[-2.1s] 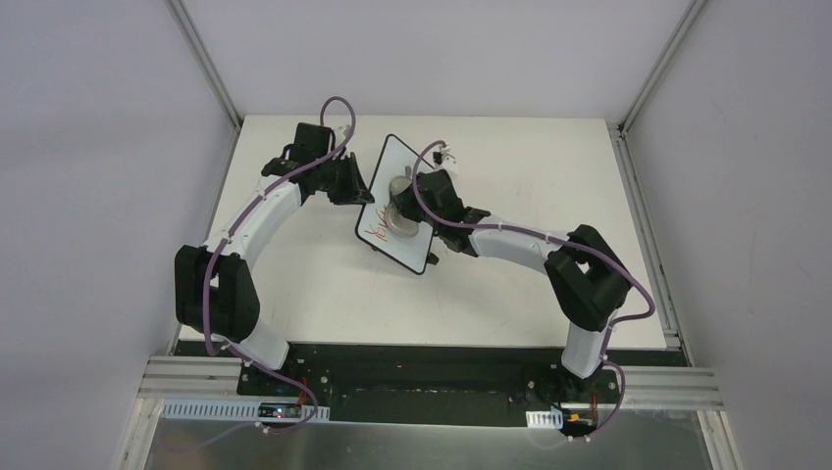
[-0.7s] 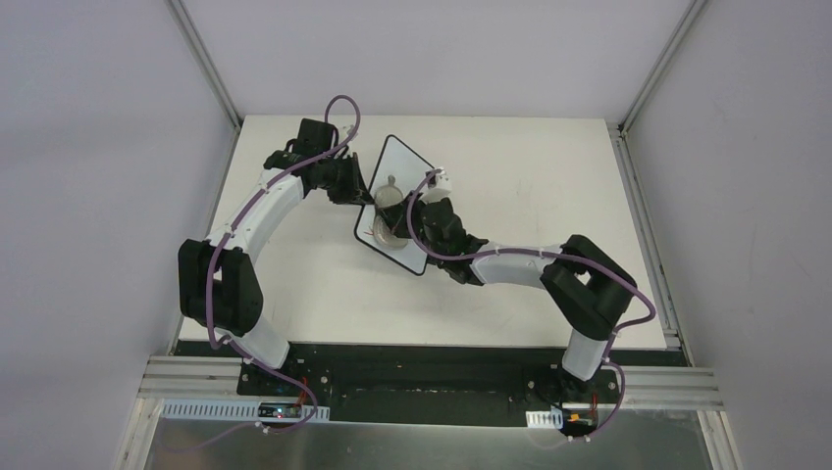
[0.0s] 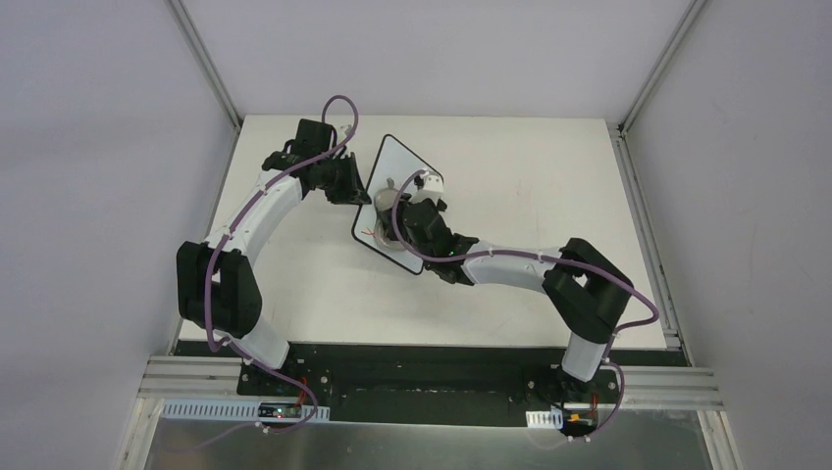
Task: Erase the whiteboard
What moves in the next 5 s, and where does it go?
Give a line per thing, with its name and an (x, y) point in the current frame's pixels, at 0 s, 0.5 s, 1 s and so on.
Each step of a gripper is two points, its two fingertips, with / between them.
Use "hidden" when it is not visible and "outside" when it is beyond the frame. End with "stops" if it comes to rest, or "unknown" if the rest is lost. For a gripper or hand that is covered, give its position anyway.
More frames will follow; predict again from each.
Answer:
grey eraser sponge: (390, 219) (398, 236) (376, 238) (393, 252) (410, 262) (381, 239) (394, 230) (398, 230) (403, 238) (391, 231) (380, 223)
robot's right gripper: (380, 215)/(380, 215) (386, 232)/(387, 232) (369, 236)/(369, 236) (374, 239)/(374, 239) (397, 257)/(397, 257) (367, 233)/(368, 233) (385, 224)/(385, 224) (374, 221)/(374, 221) (392, 231)/(392, 231) (380, 226)/(380, 226) (372, 216)/(372, 216)

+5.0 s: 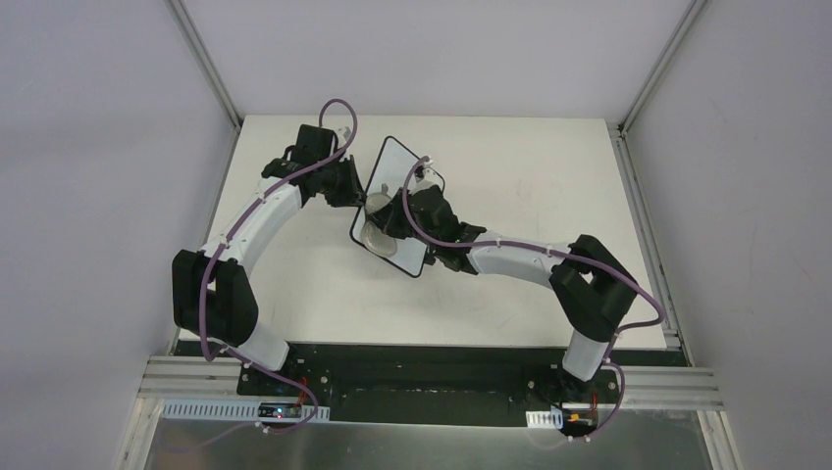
grey eraser sponge: (380, 223) (387, 216) (393, 211) (409, 207) (415, 206) (415, 203) (383, 194) (421, 197) (420, 186) (415, 175) (405, 172)
robot's right gripper: (372, 216)/(372, 216) (383, 211)/(383, 211) (378, 204)/(378, 204) (395, 196)/(395, 196) (383, 188)/(383, 188) (406, 197)/(406, 197) (371, 188)/(371, 188) (413, 192)/(413, 192) (380, 170)/(380, 170) (414, 166)/(414, 166) (393, 165)/(393, 165)

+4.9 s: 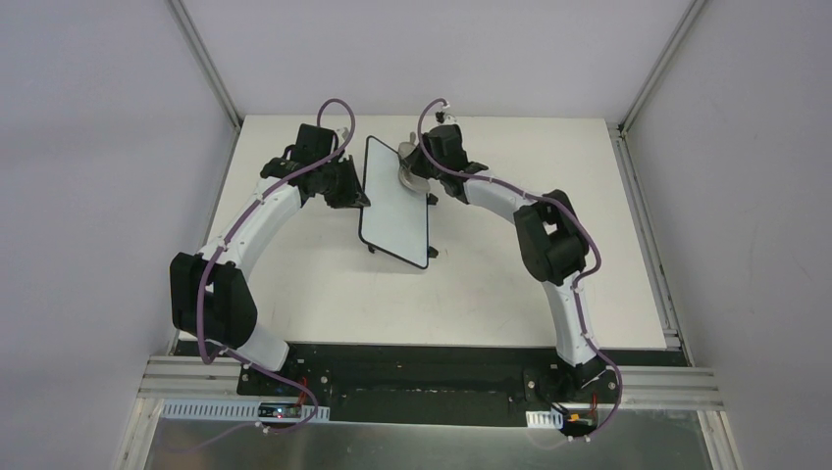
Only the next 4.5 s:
grey eraser sponge: (412, 166) (384, 206) (402, 238) (376, 240) (422, 262) (402, 260) (408, 256) (477, 285) (497, 298) (495, 300)
robot's left gripper: (368, 206)/(369, 206) (367, 210)/(368, 210) (367, 210)/(368, 210) (366, 210)/(367, 210) (367, 210)/(368, 209) (367, 209)/(368, 208) (368, 208)/(369, 208) (363, 223)/(380, 221) (339, 216)/(375, 213) (336, 210)/(373, 218)
robot's right gripper: (402, 163)/(402, 163) (372, 208)/(372, 208) (389, 233)/(389, 233) (362, 237)/(362, 237) (416, 259)/(416, 259) (387, 254)/(387, 254) (399, 250)/(399, 250) (476, 267)/(476, 267) (492, 283)/(493, 284) (482, 275)/(513, 282)

